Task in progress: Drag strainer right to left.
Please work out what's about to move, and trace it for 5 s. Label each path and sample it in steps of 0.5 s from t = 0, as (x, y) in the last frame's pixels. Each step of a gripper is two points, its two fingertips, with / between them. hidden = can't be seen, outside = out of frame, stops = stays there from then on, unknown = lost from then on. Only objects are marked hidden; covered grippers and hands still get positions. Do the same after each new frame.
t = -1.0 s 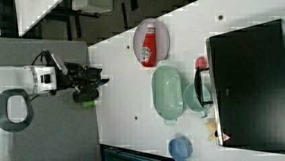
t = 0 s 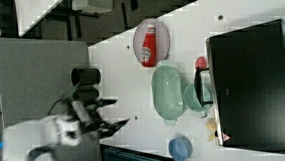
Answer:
green oval strainer: (167, 93) (167, 93) (167, 92) (164, 92) (161, 92) (156, 92) (150, 92) (142, 93) (134, 94) (126, 95) (122, 95)
black robot gripper: (117, 101)/(130, 119) (138, 90)/(147, 108) (158, 81)/(164, 98) (158, 83)/(163, 100) (158, 85)/(163, 102) (155, 86)/(158, 102) (148, 84)/(149, 101) (141, 85)/(142, 102) (133, 87)/(135, 103) (125, 89)/(128, 105) (124, 90)/(125, 104)

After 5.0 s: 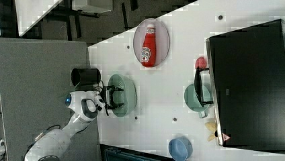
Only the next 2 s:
black robot gripper: (124, 90)/(125, 104) (121, 89)/(123, 104) (117, 89)/(117, 104) (105, 87)/(106, 102) (98, 85)/(100, 101)

